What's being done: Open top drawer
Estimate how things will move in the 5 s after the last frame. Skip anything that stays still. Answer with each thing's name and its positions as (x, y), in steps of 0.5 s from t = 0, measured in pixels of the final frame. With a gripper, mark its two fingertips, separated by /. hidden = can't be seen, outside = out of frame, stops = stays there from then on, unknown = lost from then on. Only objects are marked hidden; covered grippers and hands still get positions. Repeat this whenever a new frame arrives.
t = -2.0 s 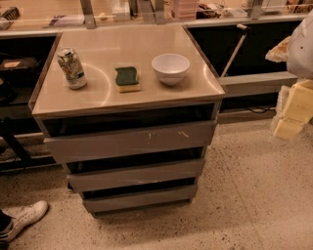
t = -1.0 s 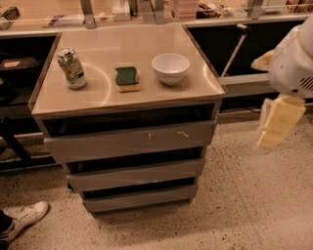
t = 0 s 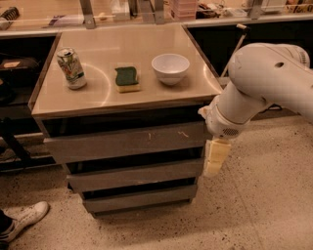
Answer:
gray top drawer: (131, 132) (131, 132) (131, 132) (131, 132) (131, 132) (131, 132) (131, 132) (131, 134) (132, 136) (132, 141) (132, 141)
robot gripper with yellow fingers: (209, 176)/(199, 111) (204, 175)/(196, 112) (192, 172)/(187, 113) (184, 168)/(180, 114) (181, 165)/(177, 114) (183, 165)/(179, 117) (186, 169)/(180, 122) (191, 174)/(185, 124) (199, 180)/(191, 126) (212, 192)/(205, 134) (203, 181)/(196, 125)

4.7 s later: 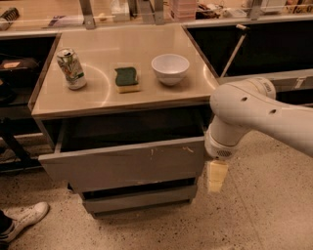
gray top drawer: (132, 141) (132, 141) (132, 141) (132, 141) (132, 141) (133, 144) (133, 147) (133, 149) (133, 150) (134, 152) (134, 156)
robot gripper with yellow fingers: (214, 193)/(206, 134) (198, 175)/(191, 121) (189, 169)/(183, 118) (187, 173)/(182, 123) (194, 186)/(188, 133) (197, 193)/(191, 139) (201, 196)/(194, 141) (202, 198)/(196, 143) (204, 201)/(197, 146) (207, 206)/(200, 149) (212, 212)/(204, 155)

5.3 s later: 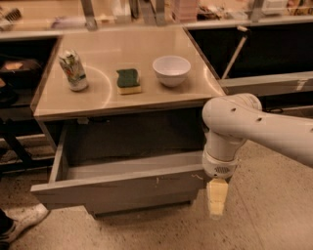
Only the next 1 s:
robot gripper with yellow fingers: (216, 217)/(208, 159) (217, 220)/(209, 161) (223, 230)/(215, 168)

